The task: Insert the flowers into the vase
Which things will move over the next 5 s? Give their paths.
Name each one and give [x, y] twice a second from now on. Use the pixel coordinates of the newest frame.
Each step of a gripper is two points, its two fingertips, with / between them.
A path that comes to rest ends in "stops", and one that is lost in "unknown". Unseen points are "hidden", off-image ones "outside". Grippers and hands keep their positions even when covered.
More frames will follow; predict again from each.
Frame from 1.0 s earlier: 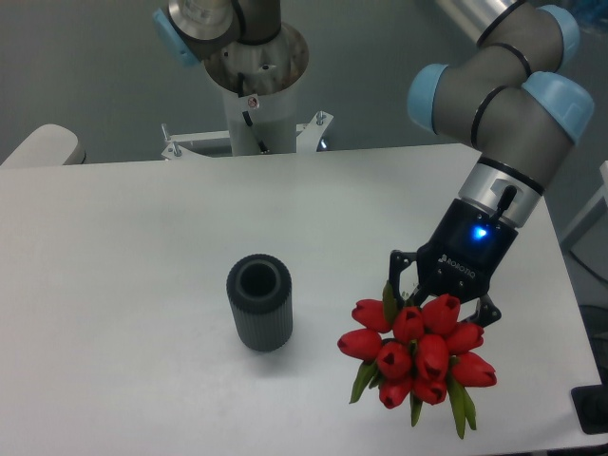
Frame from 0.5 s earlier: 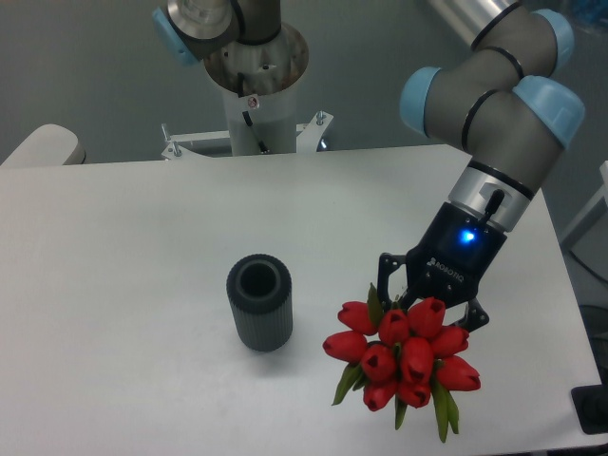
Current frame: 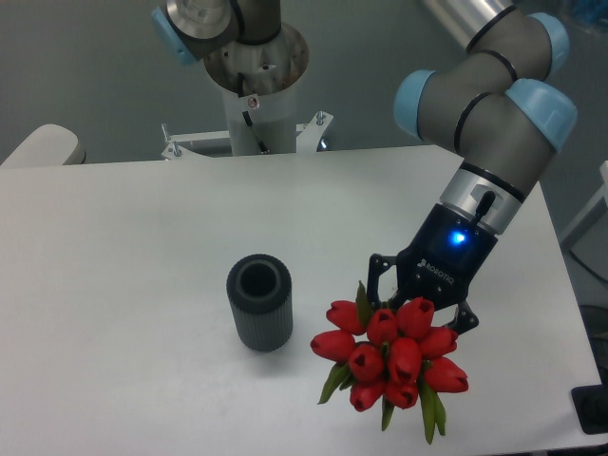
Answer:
red tulip bouquet: [390, 356] [360, 326] [314, 269] [270, 236] [242, 216] [231, 212] [228, 215] [232, 223] [237, 232] [242, 248] [246, 260]
gripper: [390, 361]/[370, 348] [352, 357]/[331, 340] [306, 303]/[284, 282] [264, 285]/[244, 263] [242, 264]/[224, 244] [232, 258]/[216, 239] [226, 261]/[211, 243] [232, 262]/[217, 245] [239, 267]/[224, 249] [244, 282]/[227, 263] [255, 291]/[230, 261]

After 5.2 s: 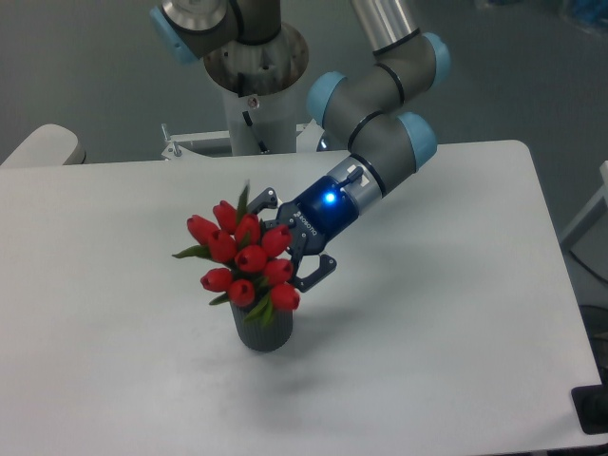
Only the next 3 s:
gripper: [263, 295]/[229, 255] [273, 293]/[233, 248] [277, 294]/[237, 250] [297, 290]/[255, 248] [378, 259]/[325, 229] [456, 270]/[395, 246] [511, 287]/[445, 264]

